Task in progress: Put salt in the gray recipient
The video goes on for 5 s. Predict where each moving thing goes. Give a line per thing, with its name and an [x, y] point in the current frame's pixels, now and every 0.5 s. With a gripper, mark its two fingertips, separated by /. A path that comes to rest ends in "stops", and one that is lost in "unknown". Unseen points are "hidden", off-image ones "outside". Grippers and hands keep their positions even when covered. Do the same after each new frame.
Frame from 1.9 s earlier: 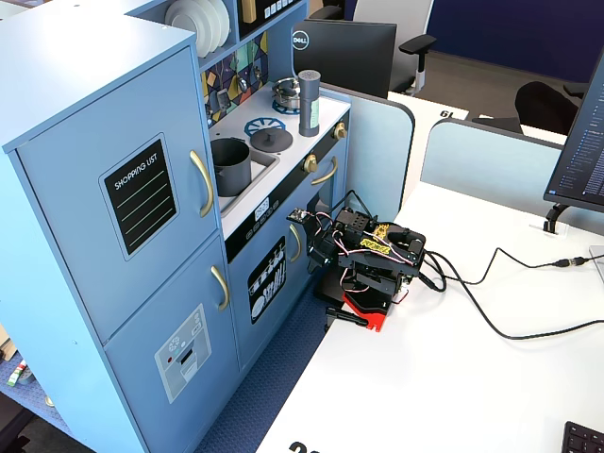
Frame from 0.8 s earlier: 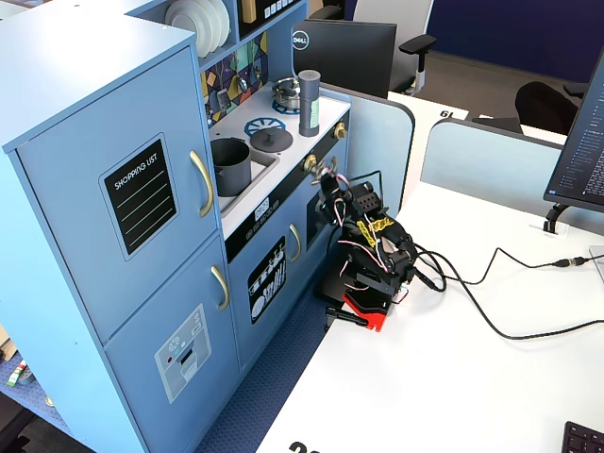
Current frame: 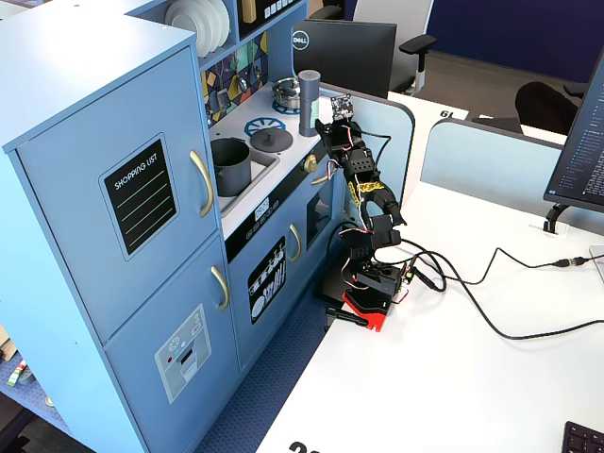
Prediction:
gray cylindrical salt shaker: [309, 104] [309, 104] [309, 104] [309, 104] [309, 104] [307, 101] [304, 100] [273, 97] [246, 97] [228, 109] [220, 113]
black robot gripper: [316, 121]/[328, 124] [296, 113]/[325, 113] [288, 108]/[319, 105] [286, 105]/[317, 101] [283, 101]/[315, 98] [292, 94]/[314, 96] [290, 92]/[312, 94] [260, 82]/[282, 94] [235, 85]/[254, 94] [225, 122]/[231, 94] [214, 134]/[222, 98]

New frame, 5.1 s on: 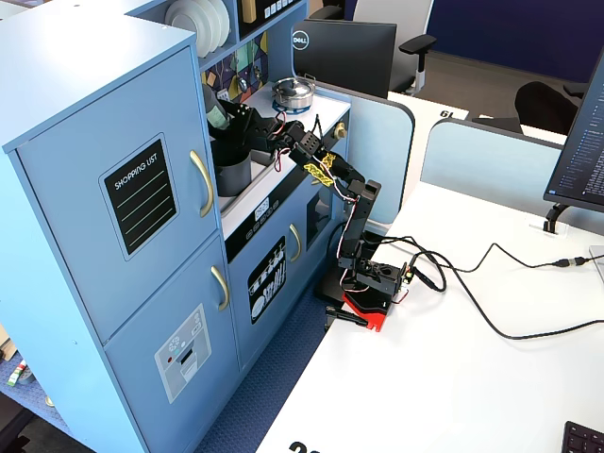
gray cylindrical salt shaker: [219, 113] [223, 125] [222, 124] [222, 124] [220, 116] [221, 122] [218, 111] [218, 123] [235, 98] [283, 85] [312, 89]
black robot gripper: [212, 135]/[221, 99] [213, 143]/[226, 111] [213, 142]/[225, 111] [213, 141]/[225, 110] [212, 134]/[221, 100] [212, 139]/[223, 107] [210, 129]/[221, 96] [210, 139]/[218, 105] [228, 84]/[239, 102] [270, 71]/[292, 87] [297, 80]/[321, 86]

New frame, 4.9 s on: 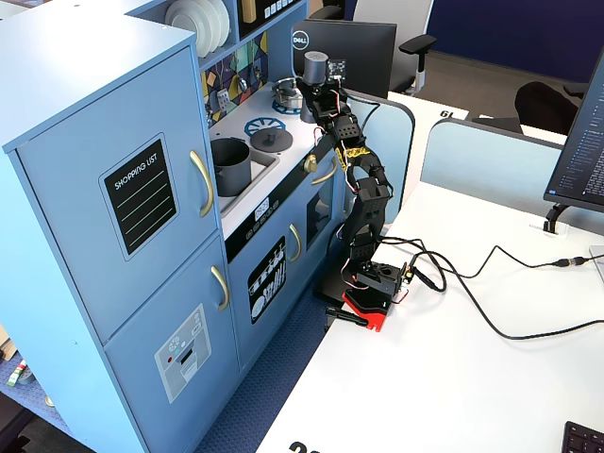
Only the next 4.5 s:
gray cylindrical salt shaker: [312, 88] [311, 92] [311, 98] [311, 102] stops
black robot gripper: [297, 79]/[322, 85] [296, 85]/[320, 90] [295, 91]/[319, 95] [295, 95]/[320, 99] [291, 98]/[321, 100] [298, 112]/[326, 111] [302, 182]/[312, 184] [306, 238]/[311, 239] [309, 268]/[312, 269] [309, 270]/[312, 271]

